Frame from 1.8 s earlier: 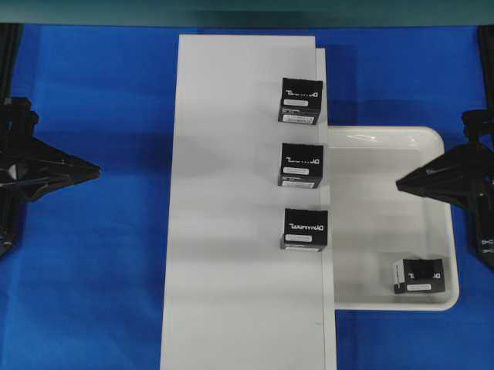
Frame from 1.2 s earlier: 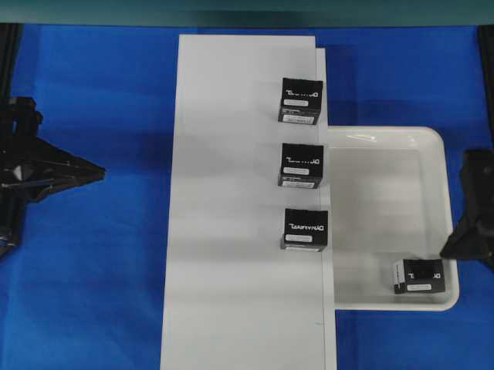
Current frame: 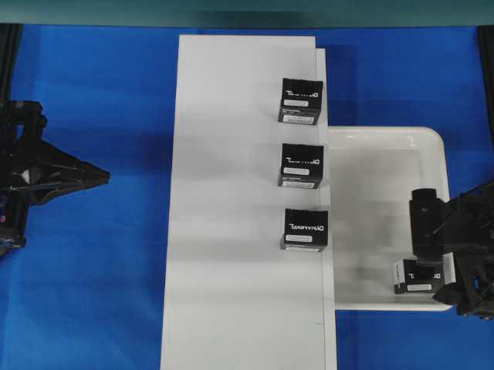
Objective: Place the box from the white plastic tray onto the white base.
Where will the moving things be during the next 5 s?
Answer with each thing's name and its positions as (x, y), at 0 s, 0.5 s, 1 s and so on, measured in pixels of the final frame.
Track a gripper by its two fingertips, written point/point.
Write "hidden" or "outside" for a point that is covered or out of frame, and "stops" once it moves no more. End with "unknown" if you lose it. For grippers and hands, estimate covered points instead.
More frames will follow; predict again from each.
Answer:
black Dynamixel box: (419, 276) (419, 276) (419, 276) (418, 276) (415, 277) (380, 288) (346, 298) (315, 304) (308, 303) stops
robot's left gripper: (104, 180)/(104, 180) (104, 180)/(104, 180) (104, 180)/(104, 180) (104, 180)/(104, 180) (104, 181)/(104, 181) (105, 182)/(105, 182) (102, 181)/(102, 181) (95, 186)/(95, 186) (91, 189)/(91, 189) stops
robot's right gripper: (439, 306)/(432, 251) (430, 304)/(425, 250) (426, 310)/(420, 257) (426, 308)/(421, 258) (423, 302)/(420, 269) (417, 315)/(414, 278) (359, 329)/(360, 288) (314, 331)/(316, 292) (305, 330)/(308, 292) stops

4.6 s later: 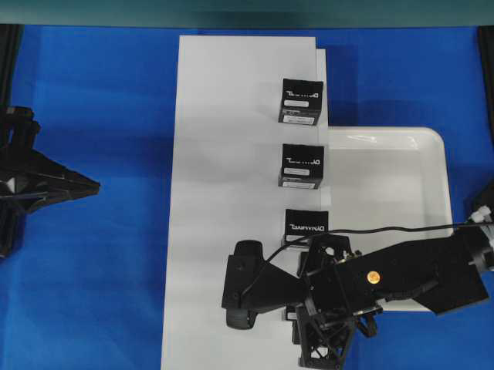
robot's left gripper: (90, 191)/(90, 191) (90, 190)/(90, 190) (92, 190)/(92, 190) (91, 192)/(91, 192) (89, 196)/(89, 196) (84, 194)/(84, 194) (74, 190)/(74, 190) stops
robot's right gripper: (306, 328)/(308, 291) (303, 337)/(306, 282) (297, 335)/(301, 274) (304, 322)/(306, 251) (338, 251)/(343, 180) (412, 198)/(414, 128) (462, 195)/(458, 127) (476, 197)/(469, 129) (475, 194)/(469, 127) stops

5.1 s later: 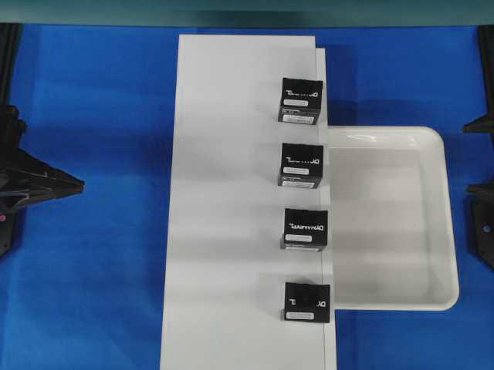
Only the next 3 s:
robot's right gripper: (478, 194)/(472, 126) (477, 193)/(472, 128) (476, 194)/(470, 130) (473, 197)/(466, 132) (471, 198)/(465, 134) (466, 200)/(461, 138) (470, 202)/(466, 142)

